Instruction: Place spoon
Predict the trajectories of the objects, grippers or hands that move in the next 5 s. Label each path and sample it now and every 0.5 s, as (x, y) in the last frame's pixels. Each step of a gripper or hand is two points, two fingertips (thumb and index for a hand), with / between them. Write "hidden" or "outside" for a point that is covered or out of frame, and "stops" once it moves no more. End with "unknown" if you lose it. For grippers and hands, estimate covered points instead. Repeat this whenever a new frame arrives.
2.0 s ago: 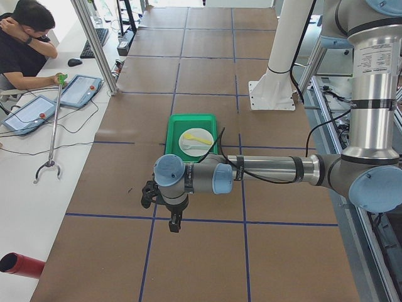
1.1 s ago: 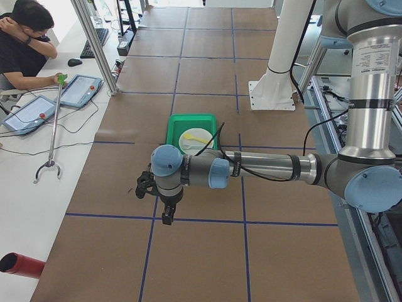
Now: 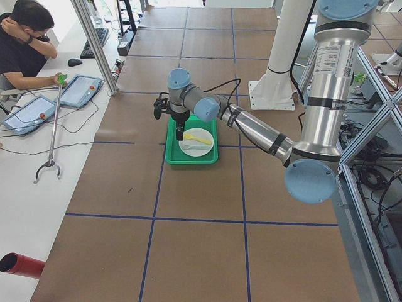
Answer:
black robot gripper: (179, 140)/(180, 137) (183, 135)/(184, 132) (187, 133)/(187, 131) (188, 137)/(189, 135) (189, 142)/(190, 138) (191, 142)/(191, 139) (193, 143)/(193, 139) (194, 143)/(195, 140) (194, 142)/(195, 139) (195, 141)/(196, 138) (196, 137)/(197, 135)
human hand on the left: (11, 19)/(3, 20) (12, 20)/(4, 19) (13, 21)/(6, 18) (15, 23)/(9, 19) (17, 25)/(13, 20) (17, 25)/(14, 20) (18, 26)/(16, 19) (19, 26)/(17, 19) (21, 25)/(17, 16) (18, 23)/(15, 15) (16, 22)/(14, 15)

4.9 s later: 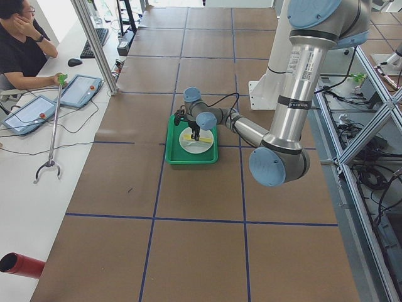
yellow plastic spoon: (197, 138) (197, 128) (196, 118) (196, 114) (197, 118) (197, 122) (196, 123) stops
black robot gripper: (196, 140)/(197, 138) (196, 129)/(196, 128) (195, 119)/(196, 117) (196, 115)/(196, 113) (196, 119)/(196, 117) (197, 123)/(197, 121) (196, 125)/(196, 123) (194, 127)/(194, 124) (190, 126)/(190, 123) (176, 117)/(177, 114) (165, 126)/(166, 123)
human hand on the left: (16, 21)/(14, 14) (16, 22)/(13, 15) (15, 22)/(12, 16) (15, 23)/(12, 17) (15, 24)/(13, 17) (16, 25)/(14, 18) (22, 41)/(20, 38) (28, 60)/(26, 61) (32, 73)/(30, 77) stops

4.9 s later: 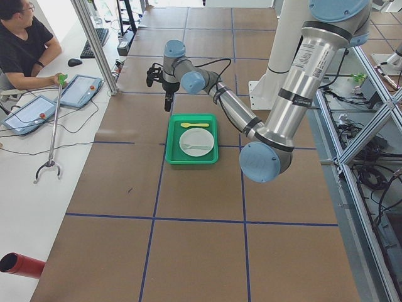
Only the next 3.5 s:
black robot gripper: (167, 111)/(168, 108) (160, 162)/(162, 159) (157, 202)/(159, 198) (164, 214)/(167, 209) (172, 225)/(174, 221) (176, 231)/(178, 227) stops

